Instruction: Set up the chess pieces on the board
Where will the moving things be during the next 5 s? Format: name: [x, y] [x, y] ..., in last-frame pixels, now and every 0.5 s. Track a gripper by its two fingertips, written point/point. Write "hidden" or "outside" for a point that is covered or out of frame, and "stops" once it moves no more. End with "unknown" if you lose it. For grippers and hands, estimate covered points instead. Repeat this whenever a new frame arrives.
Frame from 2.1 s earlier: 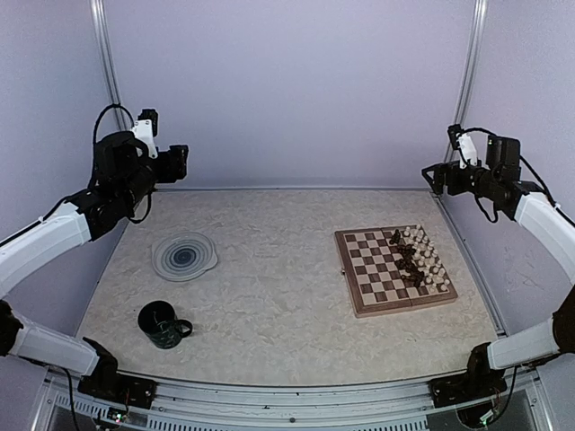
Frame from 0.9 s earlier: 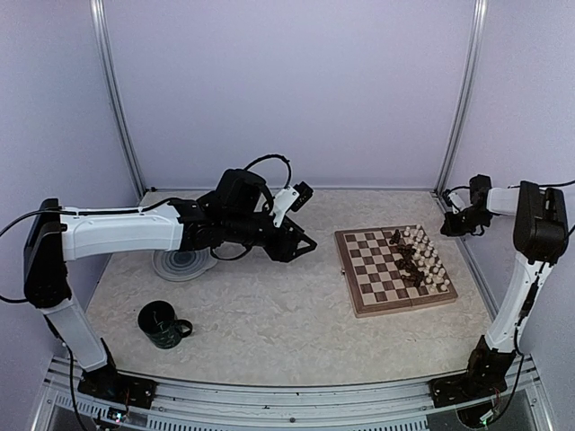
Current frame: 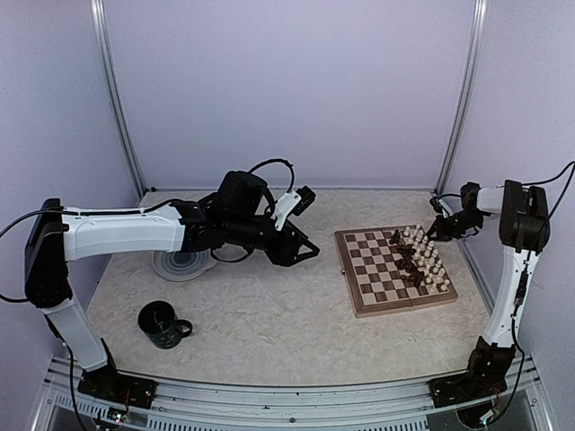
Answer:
wooden chessboard: [394, 268] [381, 274] [369, 282] [366, 286] [366, 286] [366, 286] [361, 284] [349, 283] [340, 284] stops
tall dark chess piece: [419, 278] [415, 276] [410, 275] [408, 277] [408, 277] [408, 277] [403, 273] [387, 265] [374, 261] stops
dark chess knight: [396, 237] [377, 241] [357, 250] [351, 255] [351, 255] [351, 255] [345, 255] [326, 258] [311, 263] stops
dark chess pawn: [397, 233] [374, 238] [351, 246] [345, 251] [345, 251] [345, 251] [338, 252] [318, 256] [302, 262] stops
dark chess pawn: [392, 241] [373, 245] [354, 255] [349, 260] [349, 260] [349, 260] [343, 260] [325, 263] [311, 269] stops
dark chess piece: [402, 250] [386, 251] [368, 255] [363, 259] [363, 259] [363, 259] [357, 258] [340, 259] [326, 262] stops
robot's left gripper: [306, 240]/[318, 252] [278, 240]/[290, 248] [265, 244]/[277, 251] [279, 248]/[295, 254] [281, 265]/[302, 271] [285, 277]/[305, 282] [292, 276]/[312, 281] [281, 295]/[302, 300] [277, 315]/[299, 324] [287, 229]/[311, 239] [293, 215]/[315, 224]
robot's right gripper: [426, 238]/[426, 238] [402, 236]/[402, 236] [371, 238]/[371, 238] [399, 215]/[403, 215] [437, 259]/[457, 256] [441, 277]/[450, 273] [429, 277]/[433, 275] [403, 276]/[406, 273] [395, 277]/[399, 274] [420, 220]/[427, 216] [381, 243]/[385, 232]

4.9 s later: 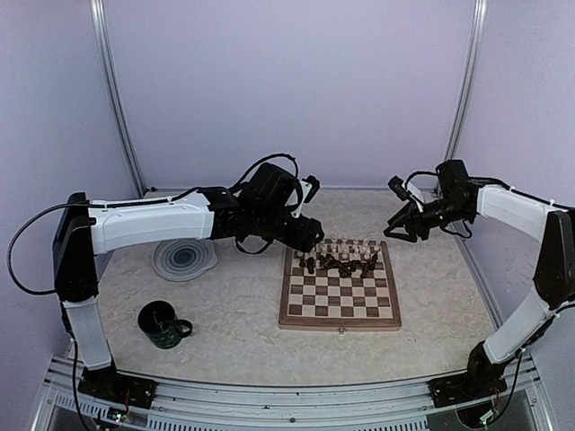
tall dark chess piece: [374, 261] [374, 261] [374, 261] [374, 261] [374, 261] [374, 261] [377, 259] [358, 274] [342, 293] [338, 300] [334, 308]
robot's left gripper: [299, 226]/[322, 236] [276, 222]/[299, 233] [285, 221]/[309, 235] [285, 221]/[308, 235] [285, 221]/[308, 235] [285, 221]/[308, 235] [285, 221]/[308, 235] [281, 217]/[304, 231] [273, 211]/[297, 222] [277, 207]/[307, 215] [284, 214]/[316, 220]
robot's right gripper: [386, 233]/[390, 224] [372, 262]/[376, 250] [365, 261]/[369, 250] [367, 258]/[371, 248] [370, 261]/[373, 251] [370, 261]/[372, 257] [376, 257]/[377, 253] [359, 269]/[359, 265] [338, 299]/[337, 295] [334, 307]/[333, 303] [332, 309]/[331, 302]

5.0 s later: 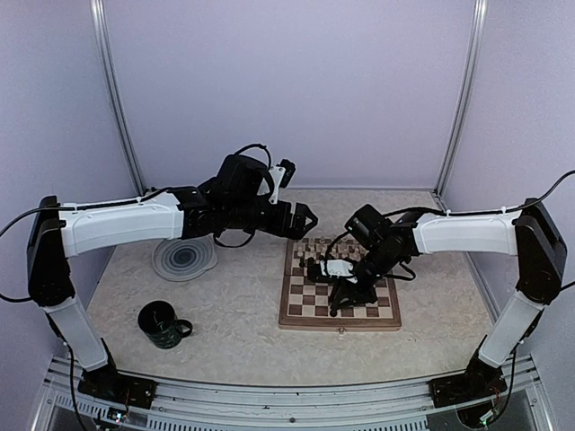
robot's left gripper: [284, 214]/[316, 220] [304, 197]/[329, 175] [324, 148]/[337, 111] [334, 139]/[340, 100] [275, 166]/[302, 160] [219, 194]/[245, 200] [295, 235]/[302, 239] [316, 252]/[322, 255] [310, 257]/[315, 260] stops
robot's right gripper: [332, 309]/[331, 302] [335, 306]/[332, 290] [343, 274]/[342, 258] [343, 271]/[342, 255] [365, 246]/[367, 232] [366, 253]/[370, 239] [369, 257]/[373, 243] [372, 258]/[376, 244] stops

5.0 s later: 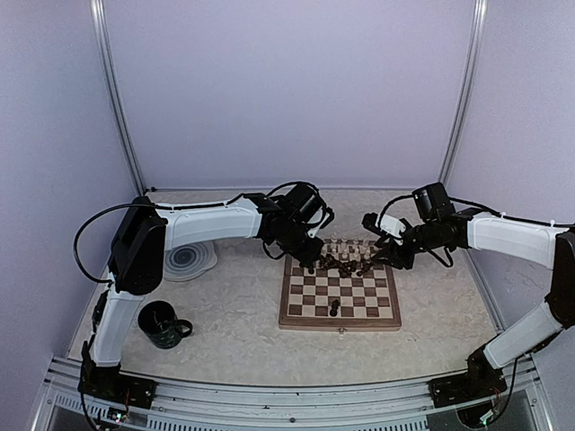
dark chess knight: [311, 263] [311, 263] [310, 260] hidden hidden hidden hidden hidden hidden [308, 308] [308, 308]
robot's left gripper: [310, 254]/[318, 259] [304, 257]/[313, 262] [306, 257]/[311, 259] [308, 251]/[313, 254] [315, 289]/[319, 293] [318, 296]/[322, 300] [313, 300]/[317, 304] [309, 304]/[313, 308] [303, 301]/[316, 313] [288, 260]/[299, 265] [292, 254]/[302, 258]

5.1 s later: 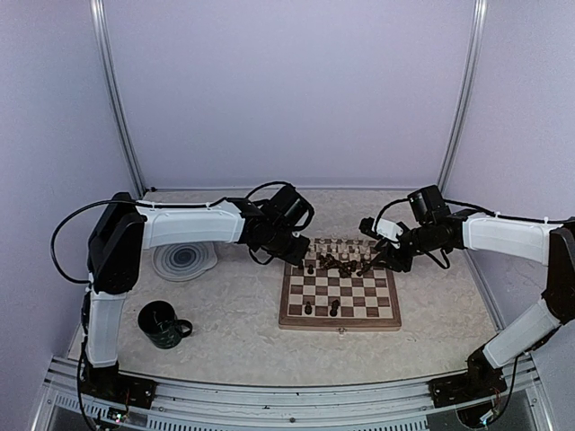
dark chess pawn: [302, 262] hidden hidden hidden hidden hidden hidden [296, 297] stops
robot's left gripper: [294, 252]/[304, 256] [296, 259]/[304, 262] [300, 261]/[303, 262] [298, 270]/[301, 271] [300, 286]/[303, 287] [297, 296]/[300, 298] [295, 294]/[299, 296] [295, 277]/[307, 285] [304, 254]/[314, 259] [307, 261]/[314, 265] [307, 263]/[313, 266]

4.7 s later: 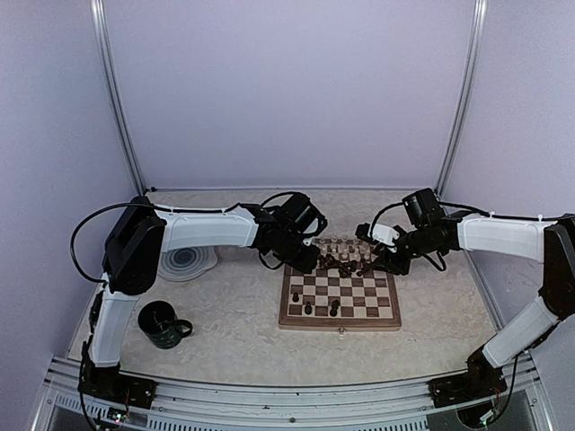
dark chess pawn: [311, 269] [312, 276] hidden hidden hidden hidden [310, 297] stops
robot's left gripper: [306, 262]/[315, 266] [308, 264]/[312, 266] [317, 278]/[320, 280] [311, 288]/[314, 291] [312, 290]/[315, 293] [308, 292]/[316, 298] [313, 265]/[323, 272] [314, 262]/[325, 269] [319, 265]/[328, 271] [317, 282]/[321, 285] [328, 255]/[331, 258]
robot's right gripper: [371, 268]/[374, 254] [371, 268]/[374, 254] [371, 268]/[374, 254] [371, 268]/[374, 254] [370, 268]/[374, 254] [370, 269]/[374, 255] [370, 270]/[374, 256] [370, 270]/[374, 256] [371, 270]/[374, 257] [369, 271]/[372, 258] [349, 237]/[351, 226]

